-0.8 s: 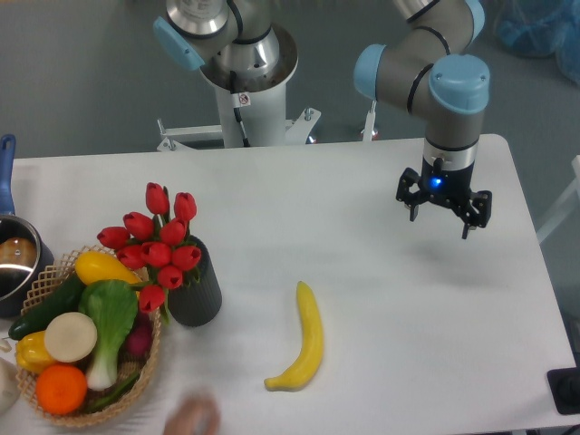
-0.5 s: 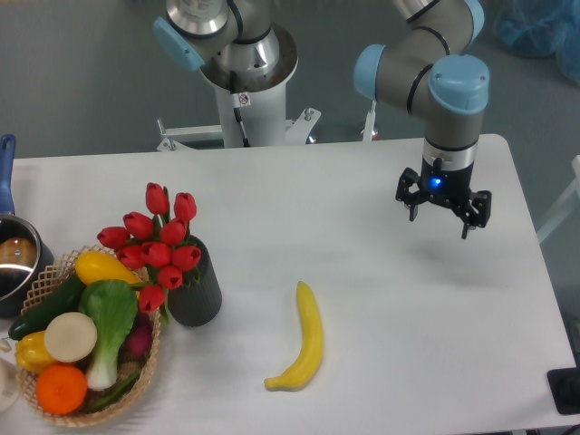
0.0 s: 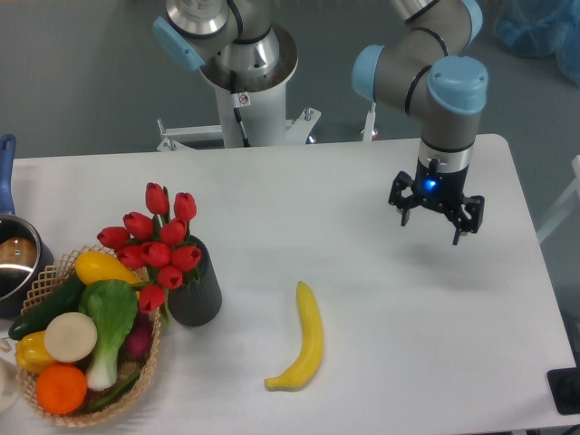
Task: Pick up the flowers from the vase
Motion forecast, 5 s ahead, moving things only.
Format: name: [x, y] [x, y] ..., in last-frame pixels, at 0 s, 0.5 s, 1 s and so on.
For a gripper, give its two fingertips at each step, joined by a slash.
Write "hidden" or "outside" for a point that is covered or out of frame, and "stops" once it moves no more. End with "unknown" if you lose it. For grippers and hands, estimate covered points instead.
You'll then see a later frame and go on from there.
red tulip bouquet: [158, 247] [158, 247] [158, 247] [158, 247] [158, 247] [155, 246] [145, 246] [146, 243] [148, 216] [166, 187] [214, 167]
dark cylindrical vase: [190, 281] [190, 281] [190, 281] [190, 281] [190, 281] [189, 282] [185, 283] [183, 278] [182, 274] stops
gripper: [457, 239]/[409, 222] [395, 243]/[349, 222] [290, 243]/[248, 211] [219, 251]/[184, 211] [204, 256]/[171, 214] [180, 279]/[149, 233] [156, 261]/[152, 256] [156, 256]/[156, 255] [152, 228]/[151, 226] [167, 205]/[166, 202] [215, 193]/[213, 191]

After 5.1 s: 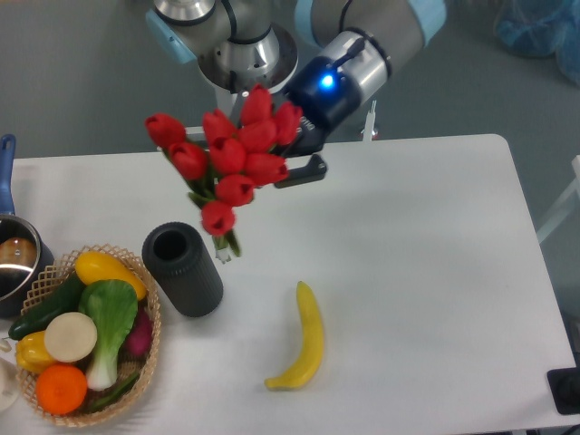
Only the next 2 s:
red tulip bouquet: [227, 163] [300, 165] [358, 209] [415, 253] [460, 287]
gripper: [234, 189]/[231, 187] [296, 190]/[293, 187] [404, 267]/[401, 266] [454, 265]/[452, 265] [477, 265]/[472, 264]

